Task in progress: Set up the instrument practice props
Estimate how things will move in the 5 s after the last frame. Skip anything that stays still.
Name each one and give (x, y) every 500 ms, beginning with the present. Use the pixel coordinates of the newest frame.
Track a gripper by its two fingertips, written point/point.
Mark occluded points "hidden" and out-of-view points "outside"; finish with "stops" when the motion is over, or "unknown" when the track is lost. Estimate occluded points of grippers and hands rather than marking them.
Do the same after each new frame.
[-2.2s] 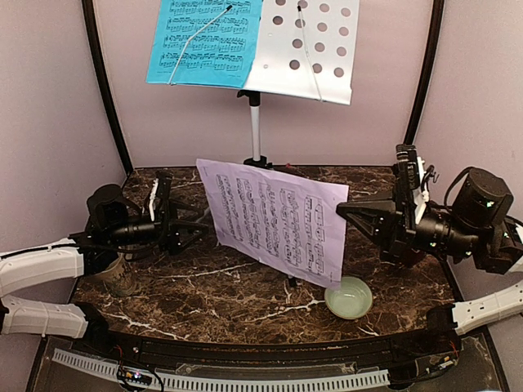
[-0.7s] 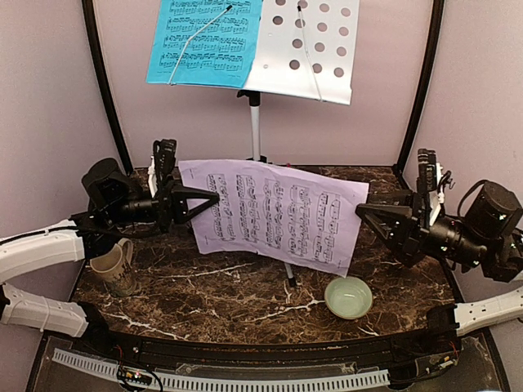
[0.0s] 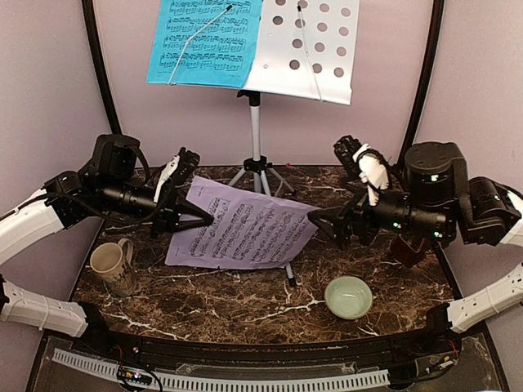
purple sheet music page: (241, 230) (248, 255) (268, 248) (281, 203) (295, 158) (297, 115) (302, 46) (250, 2) (251, 5) (225, 5) (242, 13)
robot's left gripper: (212, 220)/(212, 220) (225, 241)/(225, 242) (230, 221)/(229, 239) (189, 164)/(197, 189) (242, 182)/(238, 211) (236, 102)/(236, 103) (256, 34)/(256, 34) outside outside outside outside
robot's right gripper: (309, 216)/(338, 184) (268, 246)/(283, 208) (266, 243)/(266, 243) (327, 180)/(327, 180) (343, 144)/(343, 144) (349, 97)/(349, 97) (359, 30)/(359, 30) outside (319, 14)/(336, 17) (309, 36)/(326, 38) (301, 34)/(316, 37)

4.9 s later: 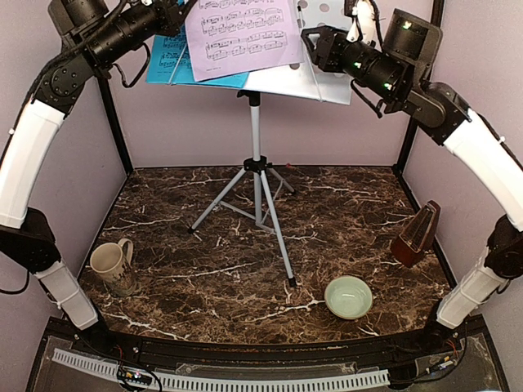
purple sheet music page: (241, 12) (249, 18) (247, 17) (242, 13) (242, 10) (260, 20) (283, 33) (295, 36) stops
robot's left gripper: outside outside outside outside outside outside (244, 5)/(247, 6) (239, 2)/(254, 7) outside (206, 1)/(235, 11) (182, 59)/(212, 74)
robot's right gripper: (302, 33)/(318, 36) (295, 37)/(301, 39) (301, 38)/(301, 38) (301, 37)/(302, 37) (305, 36)/(306, 36) (297, 37)/(298, 37) (295, 37)/(296, 37) (295, 37)/(296, 37) (288, 36)/(302, 36) (286, 26)/(315, 26) (313, 32)/(350, 32)

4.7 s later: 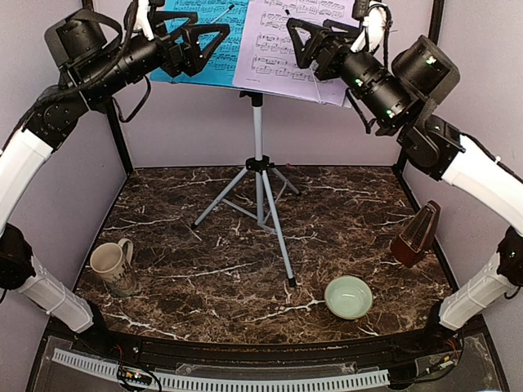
dark red wooden metronome: (415, 236) (415, 236) (415, 236) (415, 236) (415, 236) (415, 236) (415, 236) (407, 230) (373, 206) (310, 226) (269, 274)
robot's left gripper: (197, 16)/(228, 28) (183, 84)/(212, 100) (185, 154)/(211, 169) (192, 173)/(217, 186) (192, 171)/(217, 182) (190, 171)/(215, 181) (188, 169)/(212, 179) (185, 167)/(210, 177) (185, 169)/(210, 178) stops
robot's right gripper: (288, 22)/(322, 23) (335, 53)/(370, 53) (395, 112)/(425, 122) (382, 165)/(418, 175) (430, 181)/(458, 205) (425, 205)/(451, 224) (423, 208)/(441, 221) (416, 202)/(431, 210) (378, 169)/(396, 175) (305, 193)/(327, 194) (255, 241)/(279, 238)

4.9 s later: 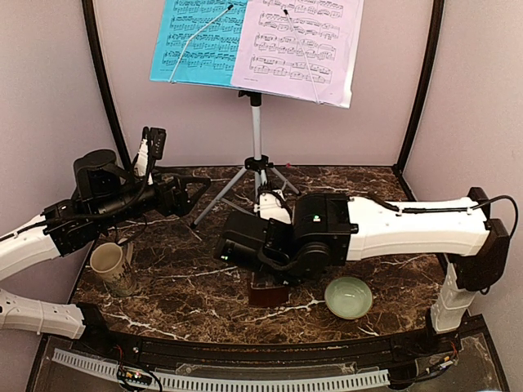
dark red wooden metronome: (269, 274) (267, 280) (267, 285) (269, 286) (272, 287) (271, 288) (273, 290) (274, 289) (275, 288) (275, 285) (272, 279)
robot's left gripper: (185, 172)/(209, 181) (190, 199)/(212, 211) (199, 254)/(212, 272) (213, 283)/(223, 309) (225, 299)/(233, 331) (234, 289)/(246, 325) (242, 291)/(255, 324) (245, 293)/(255, 315) (244, 291)/(255, 315) (246, 287)/(259, 311) (244, 285)/(252, 299)
robot's right gripper: (256, 238)/(280, 236) (245, 249)/(268, 244) (258, 260)/(277, 250) (268, 270)/(283, 255) (274, 275)/(284, 256) (271, 277)/(281, 258) (267, 276)/(278, 258) (267, 274)/(279, 257) (268, 272)/(280, 256) (268, 270)/(280, 255) (270, 263)/(284, 249)

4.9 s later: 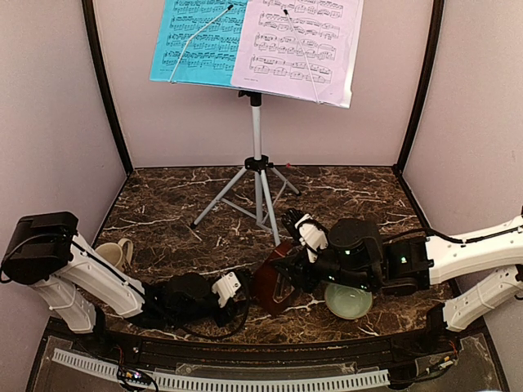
dark red wooden metronome: (275, 279) (257, 278) (244, 278) (242, 278) (242, 278) (242, 278) (235, 275) stops
robot's left gripper: (244, 286)/(253, 299) (226, 267)/(244, 292) (205, 252)/(226, 272) (198, 253)/(220, 271) (199, 245)/(218, 257) (204, 257)/(217, 263) (208, 268)/(220, 273) (195, 236)/(220, 245) (186, 233)/(207, 245) (205, 258)/(233, 274) (216, 254)/(248, 267)
robot's right gripper: (271, 263)/(284, 249) (251, 265)/(268, 254) (231, 252)/(252, 247) (208, 253)/(251, 245) (258, 249)/(289, 241) (262, 279)/(268, 275) (253, 289)/(255, 287) (240, 299)/(248, 293) (252, 277)/(276, 263) (267, 263)/(299, 255) (269, 265)/(302, 255)

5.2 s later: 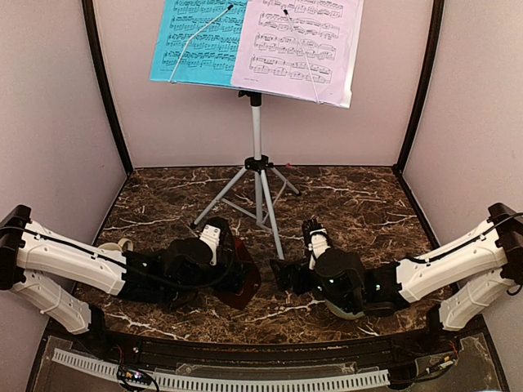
dark red wooden metronome: (237, 274) (236, 274) (230, 240) (222, 219) (217, 214) (221, 217) (223, 223) (225, 233) (228, 249) (237, 267) (253, 286)
robot's left gripper: (220, 253)/(251, 265) (227, 251)/(249, 261) (225, 214)/(250, 233) (215, 198)/(242, 218) (216, 194)/(244, 216) (223, 196)/(249, 219) (225, 198)/(252, 222) (220, 196)/(247, 218) (224, 207)/(249, 227) (235, 243)/(256, 260) (254, 260)/(272, 277)
robot's right gripper: (271, 261)/(305, 252) (283, 257)/(315, 249) (259, 268)/(291, 251) (238, 264)/(266, 245) (232, 258)/(253, 242) (240, 250)/(252, 241) (249, 244)/(249, 244) (255, 237)/(255, 237) (255, 244)/(266, 240) (259, 261)/(289, 249) (289, 241)/(320, 237)

